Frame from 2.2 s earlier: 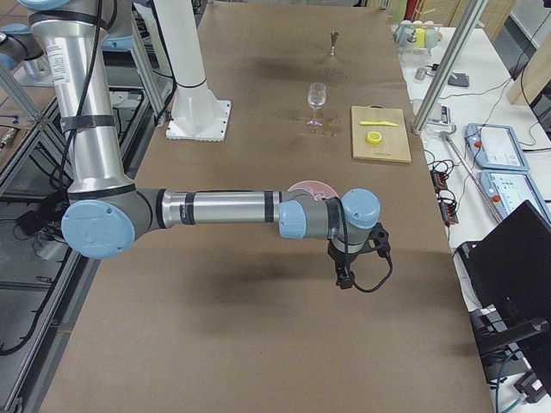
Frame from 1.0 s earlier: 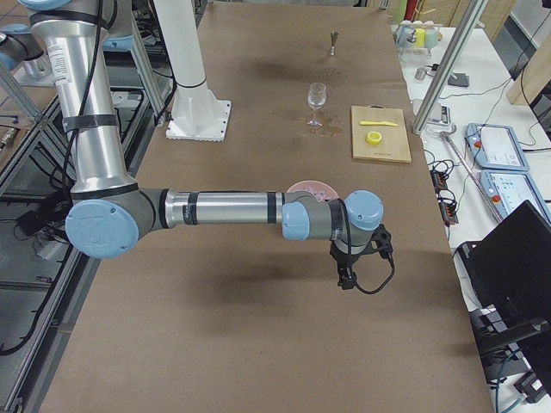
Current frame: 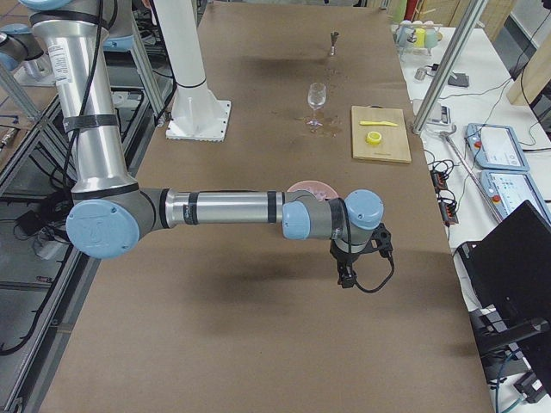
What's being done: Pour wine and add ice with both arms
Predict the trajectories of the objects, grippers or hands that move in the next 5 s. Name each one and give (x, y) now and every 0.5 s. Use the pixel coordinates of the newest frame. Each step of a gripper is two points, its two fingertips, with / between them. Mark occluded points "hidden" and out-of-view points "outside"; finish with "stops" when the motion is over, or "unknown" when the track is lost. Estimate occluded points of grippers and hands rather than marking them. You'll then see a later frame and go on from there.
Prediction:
robot's left gripper: (327, 3)/(323, 8) (330, 5)/(326, 10) (329, 17)/(326, 23) (328, 25)/(325, 31) (326, 34)/(325, 41) (330, 36)/(329, 44) (331, 45)/(331, 54) (331, 48)/(330, 57) (331, 49)/(331, 57) (336, 47)/(336, 49) (343, 43)/(343, 45)
robot's right gripper: (334, 254)/(341, 283) (333, 253)/(341, 281) (333, 248)/(341, 276) (334, 243)/(341, 271) (333, 242)/(340, 270) (334, 240)/(341, 268) (334, 239)/(341, 267) stops

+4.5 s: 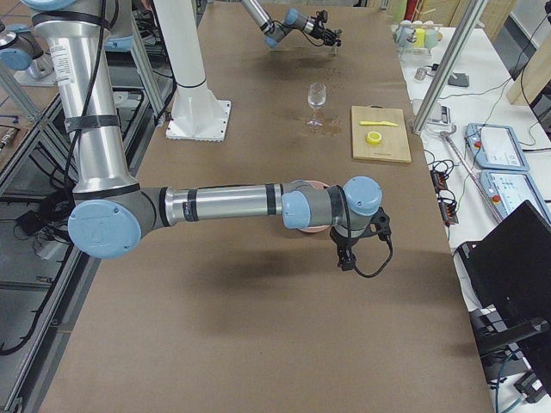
steel jigger: (336, 41) (341, 41) (346, 41) (341, 48) (331, 61) (329, 64) (326, 67) (323, 68) (321, 70) (320, 69) (327, 57)
robot's left gripper: (336, 47)/(336, 49) (343, 43)/(343, 45) (353, 41)/(353, 44) (344, 57)/(343, 60) (334, 67)/(332, 72) (333, 70)/(331, 75) (331, 71)/(328, 76) (328, 71)/(325, 75) (326, 71)/(323, 74) (326, 70)/(323, 73) (329, 56)/(326, 61)

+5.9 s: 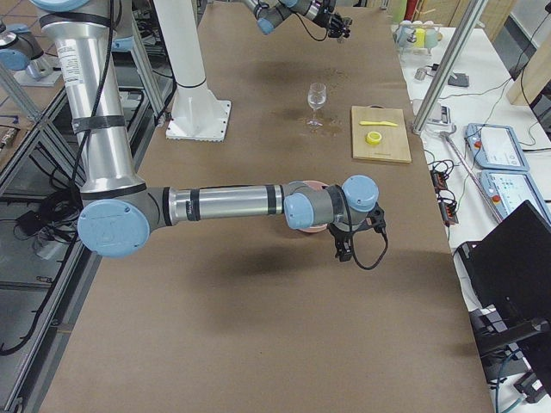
steel jigger: (343, 30) (343, 39) (342, 44) (340, 46) stops
robot's left gripper: (345, 37)/(345, 40) (345, 49)/(344, 52) (339, 50)/(339, 52) (337, 49)/(337, 52) (334, 45)/(334, 51) (323, 37)/(321, 44) (321, 32)/(319, 38) (330, 25)/(330, 30) (330, 19)/(331, 23) (325, 14)/(324, 19) (325, 12)/(323, 18)
robot's right gripper: (330, 230)/(339, 256) (329, 229)/(337, 256) (329, 229)/(336, 255) (329, 227)/(337, 253) (330, 224)/(337, 250) (330, 219)/(337, 245) (325, 191)/(329, 214) (311, 187)/(316, 208) (308, 189)/(313, 209) (308, 191)/(313, 211) (307, 198)/(311, 215)

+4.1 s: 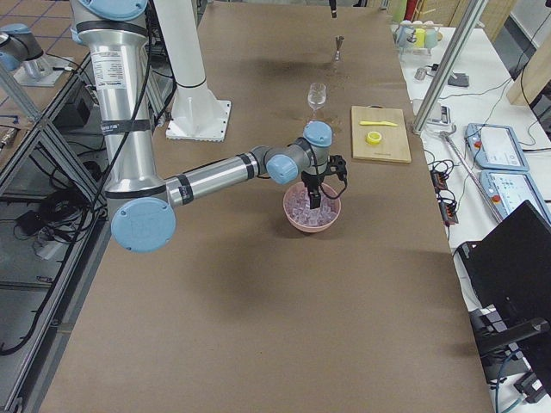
clear ice cube: (313, 212) (313, 212) (313, 212) (313, 198) (315, 169) (317, 140) (317, 120) (316, 105) (315, 90) hidden hidden
robot's right gripper: (308, 189)/(313, 209) (308, 193)/(313, 212) (308, 198)/(311, 215) (311, 200)/(312, 208) (316, 188)/(318, 195) (320, 140)/(320, 147) (318, 94)/(317, 100) (318, 81)/(317, 87) (319, 80)/(316, 89) (320, 80)/(316, 96) (329, 127)/(328, 145)

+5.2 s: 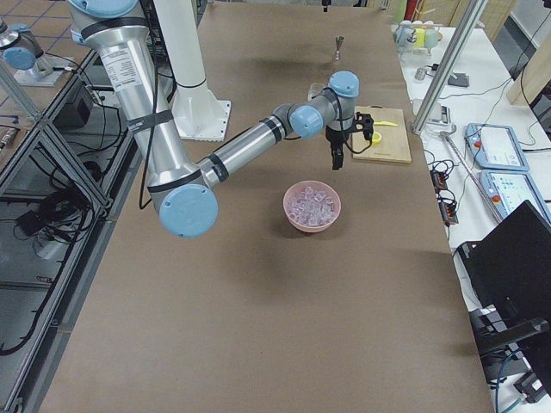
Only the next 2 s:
robot's left gripper: (324, 10)/(320, 17) (317, 8)/(313, 15) (317, 1)/(313, 8) outside/(315, 5) outside/(315, 5)
robot's right gripper: (333, 150)/(335, 170) (335, 221)/(344, 246) (333, 251)/(345, 278) stops

